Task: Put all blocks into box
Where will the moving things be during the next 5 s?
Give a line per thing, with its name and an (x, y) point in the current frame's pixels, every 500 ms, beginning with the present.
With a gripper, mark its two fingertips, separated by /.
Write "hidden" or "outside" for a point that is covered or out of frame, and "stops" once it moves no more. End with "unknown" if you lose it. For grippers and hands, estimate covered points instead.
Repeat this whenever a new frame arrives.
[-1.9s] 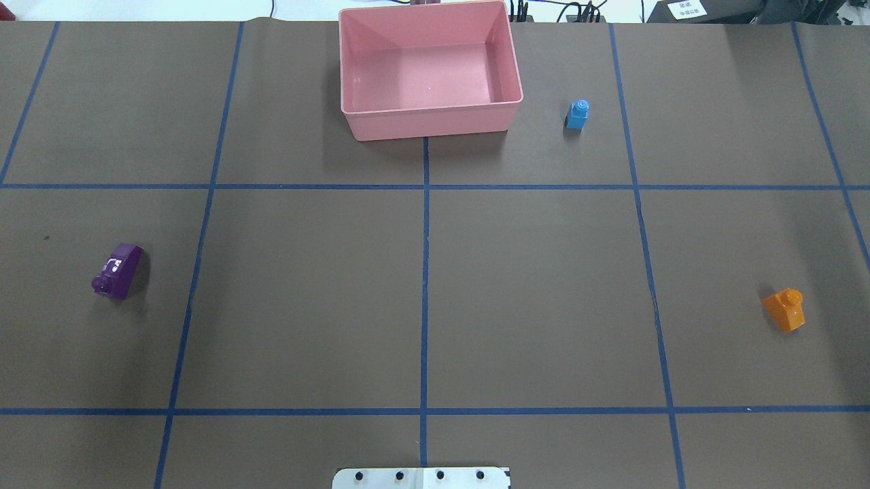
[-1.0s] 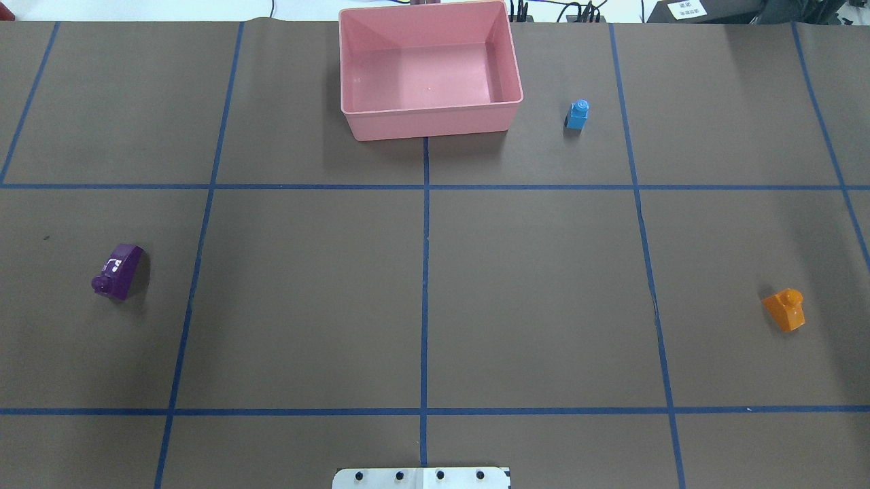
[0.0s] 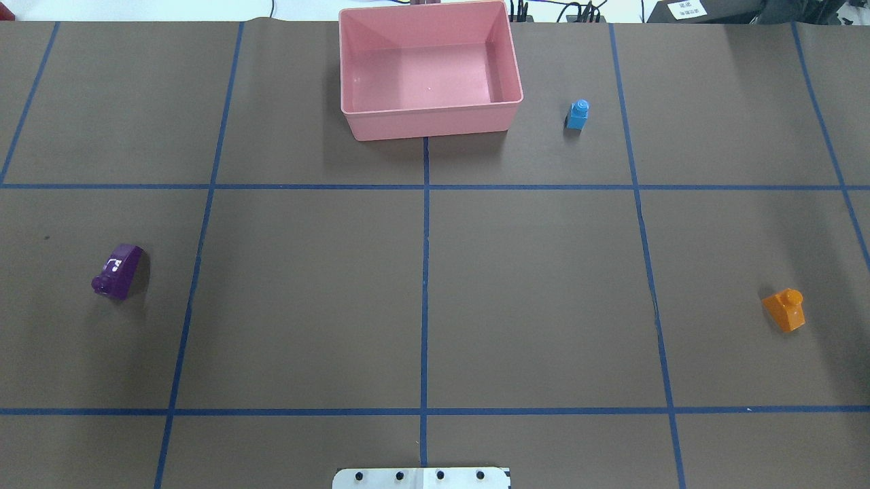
orange block: (784, 308) (784, 308) (784, 308) (784, 308) (784, 310) (781, 310) (743, 253) (661, 155) (569, 91) (478, 36) (462, 65)
robot's right gripper: outside outside (810, 253)/(852, 236) (779, 290)/(823, 275) (768, 300)/(801, 288) (771, 298)/(786, 292) (746, 238)/(760, 234) (656, 140)/(671, 138) (525, 53)/(542, 54) (468, 22)/(485, 23) (461, 36)/(488, 35)

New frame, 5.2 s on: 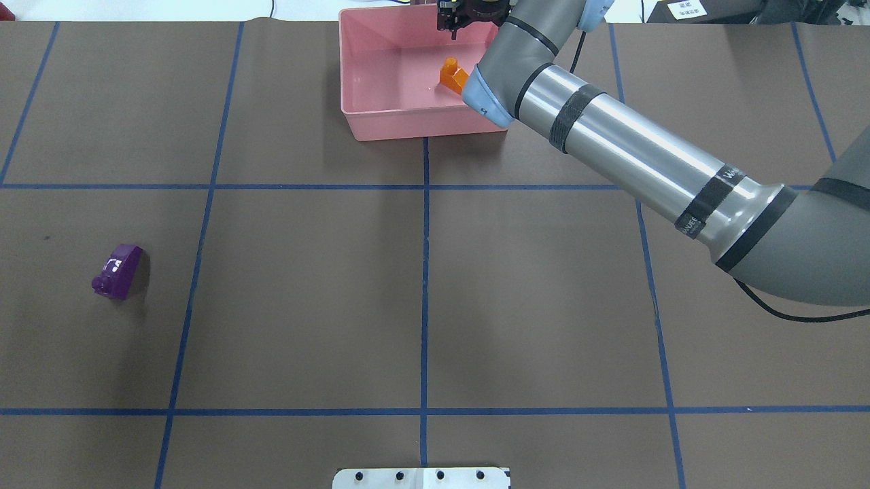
purple block: (117, 272) (117, 272) (117, 272) (117, 272) (119, 272) (138, 258) (189, 202) (260, 117) (326, 41) (345, 64) (364, 86)
robot's left gripper: outside outside (4, 201)/(51, 211) (74, 246)/(122, 254) (100, 267)/(135, 274) (119, 264)/(137, 267) (180, 207)/(198, 206) (256, 103)/(275, 97) (316, 37)/(334, 31) (346, 41)/(381, 28) (311, 77)/(360, 65)
robot's right gripper: (455, 34)/(496, 32) (464, 25)/(517, 20) (558, 83)/(613, 75) (659, 154)/(714, 141) (677, 170)/(732, 156) (674, 171)/(728, 157) (652, 161)/(701, 147) (625, 142)/(672, 128) (612, 132)/(659, 119) (612, 131)/(658, 118) (596, 124)/(641, 112)

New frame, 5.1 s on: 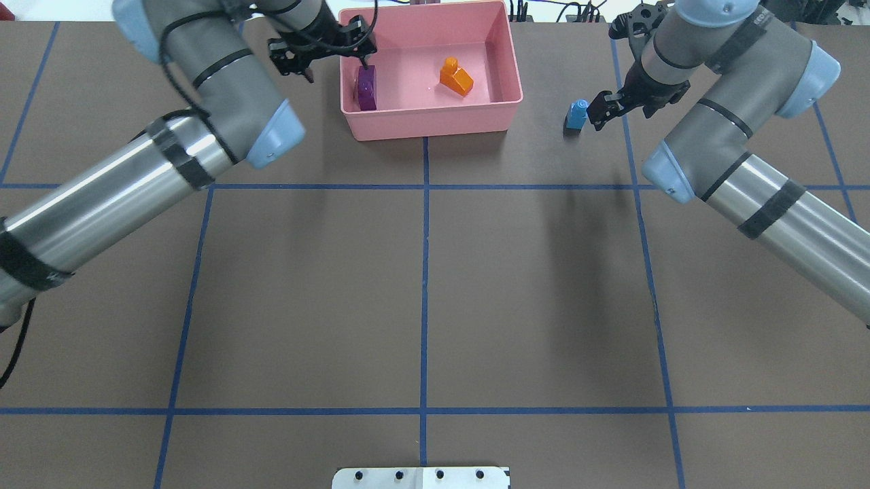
small blue block: (578, 115) (578, 115) (578, 115) (577, 115) (582, 95) (563, 42) hidden hidden hidden hidden hidden
robot's left gripper: (298, 86)/(347, 76) (225, 133)/(275, 132) (223, 138)/(273, 136) (222, 140)/(272, 138) (222, 140)/(272, 138) (223, 141)/(272, 139) (223, 141)/(272, 139) (222, 142)/(272, 140) (210, 149)/(260, 147) (132, 201)/(184, 200) (40, 272)/(96, 277)
robot's right gripper: (593, 122)/(638, 111) (572, 110)/(617, 104) (558, 110)/(601, 108) (568, 112)/(588, 112) (571, 102)/(587, 101) (565, 28)/(583, 31) (504, 17)/(523, 22) (475, 26)/(512, 34) (470, 37)/(521, 45) (523, 75)/(580, 74) (629, 146)/(688, 141)

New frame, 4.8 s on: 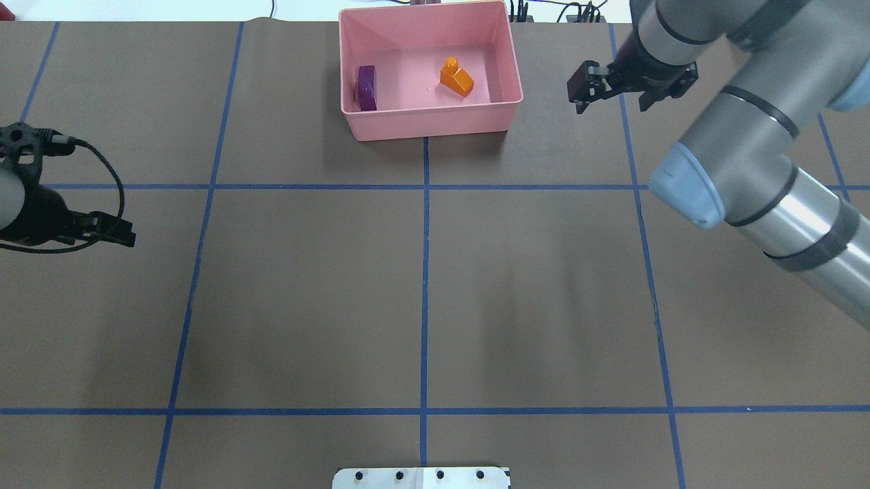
robot's left gripper: (75, 238)/(130, 241) (27, 323)/(82, 333) outside/(44, 441) (12, 488)/outside outside outside outside outside outside outside outside
robot's right gripper: (581, 112)/(639, 108) (685, 188)/(746, 179) (745, 232)/(809, 219) (755, 240)/(820, 226) (753, 239)/(817, 224) (750, 238)/(815, 223) (747, 236)/(812, 221) (740, 230)/(804, 216) stops

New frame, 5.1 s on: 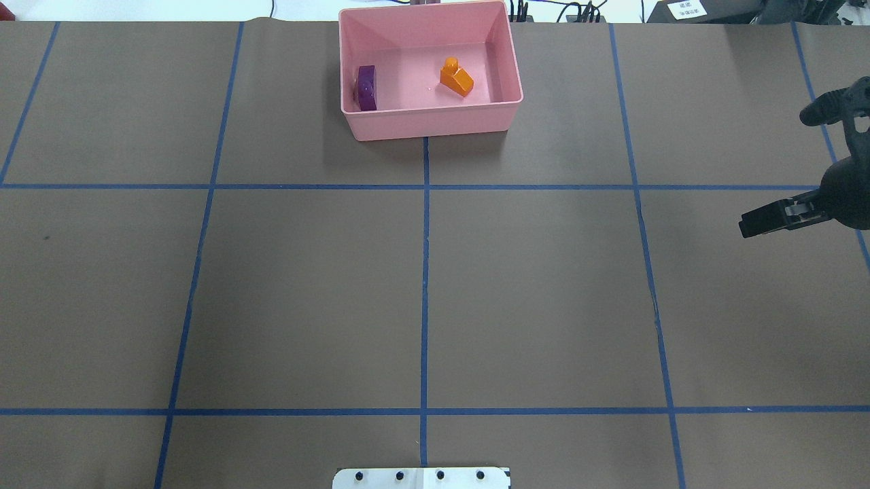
long blue block: hidden hidden hidden (213, 486) (262, 411) (267, 313) (298, 215) (337, 117) (366, 49) (396, 45) (439, 79)
robot's left gripper: outside outside outside outside (261, 417)/(279, 419) (267, 289)/(285, 285) (289, 196)/(308, 189) (319, 114)/(338, 104) (355, 41)/(373, 31) (366, 40)/(393, 28) (343, 67)/(397, 54)
robot's right gripper: (738, 229)/(801, 214) (737, 229)/(800, 214) (736, 229)/(799, 214) (736, 229)/(800, 214) (737, 229)/(800, 215) (744, 230)/(807, 214) (779, 226)/(842, 205) (830, 209)/outside (859, 210)/outside (868, 221)/outside outside

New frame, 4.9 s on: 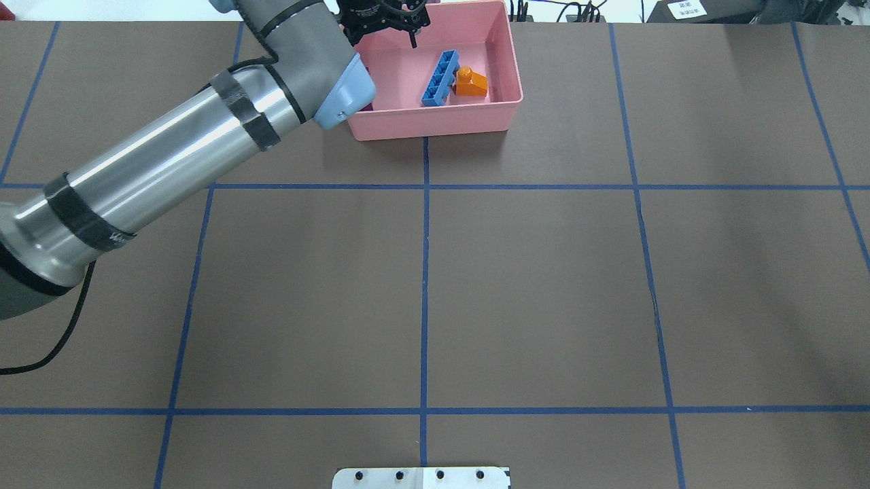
robot's left gripper: (353, 61)/(405, 46) (205, 149)/(260, 154) (75, 196)/(130, 212) (66, 200)/(121, 215) (69, 200)/(125, 213) (71, 200)/(128, 212) (71, 200)/(128, 212) (71, 199)/(128, 212) (72, 199)/(129, 212) (70, 202)/(127, 213) (66, 203)/(126, 211)
robot's right gripper: outside outside outside outside outside outside outside outside outside outside (820, 233)/(838, 226)

